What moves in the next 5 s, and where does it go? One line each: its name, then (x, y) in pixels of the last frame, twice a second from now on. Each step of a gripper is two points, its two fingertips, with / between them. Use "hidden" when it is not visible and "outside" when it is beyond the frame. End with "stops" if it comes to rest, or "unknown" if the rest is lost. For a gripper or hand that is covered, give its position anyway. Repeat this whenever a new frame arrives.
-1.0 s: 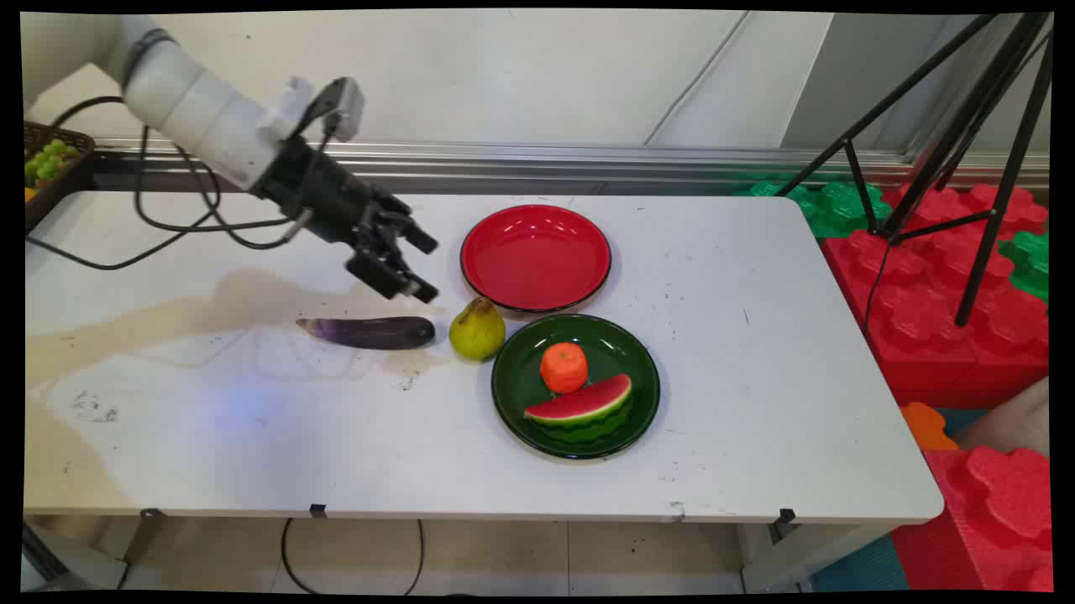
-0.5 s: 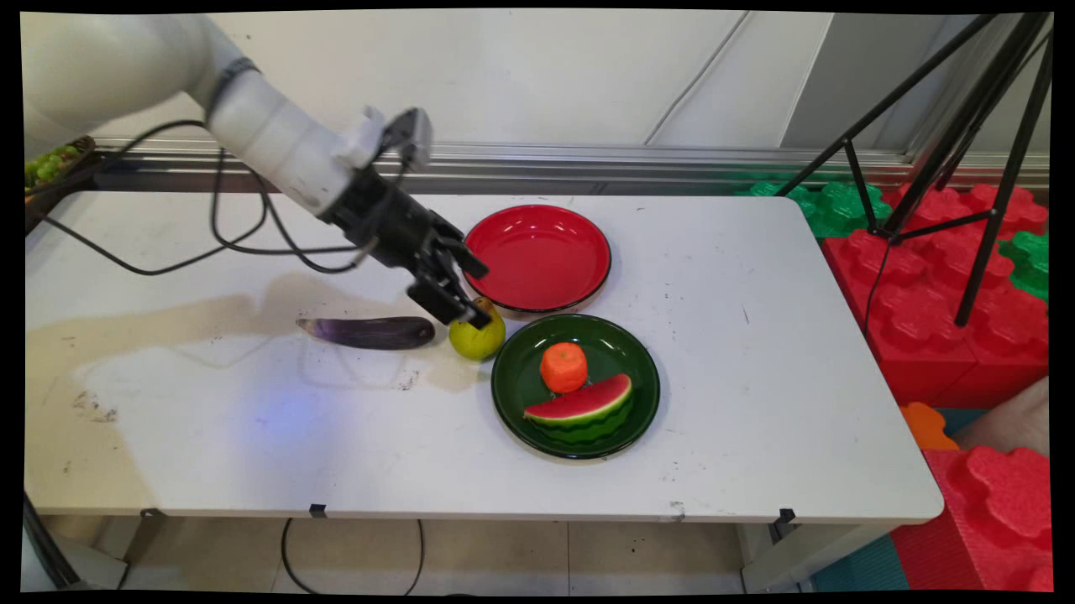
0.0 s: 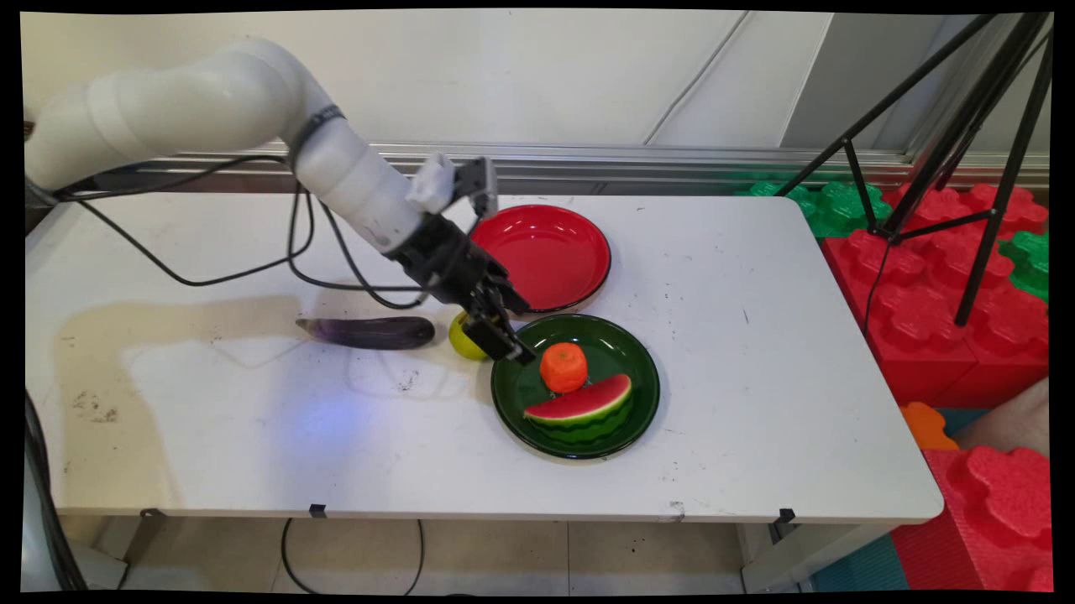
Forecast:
orange fruit: (563, 367) (563, 367) (563, 367) (563, 365) (564, 362) (563, 355) (561, 336) (546, 305) (503, 297) (453, 295) (411, 322)
black robot gripper: (529, 359)/(524, 309) (550, 379)/(542, 330) (560, 390)/(555, 342) (563, 386)/(557, 342) (567, 382)/(559, 341) (569, 374)/(560, 335) (568, 356)/(556, 314) (552, 325)/(541, 282) (508, 318)/(499, 273) (457, 317)/(452, 270) (415, 344)/(410, 297)

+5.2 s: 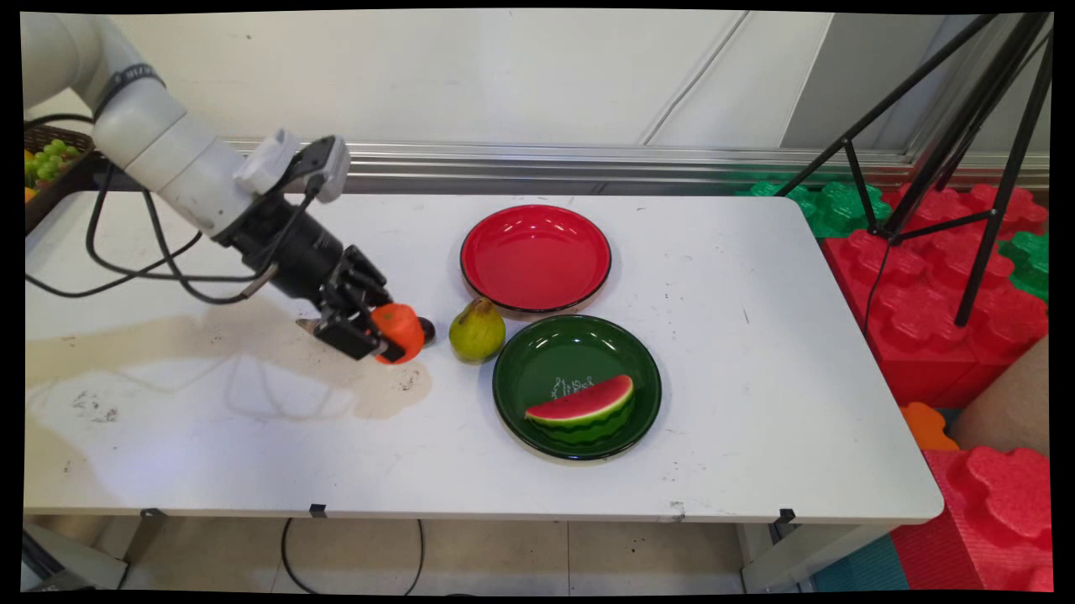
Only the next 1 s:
orange fruit: (395, 334) (381, 356) (380, 378)
black robot gripper: (398, 356)/(393, 309) (385, 375)/(381, 332) (383, 391)/(382, 349)

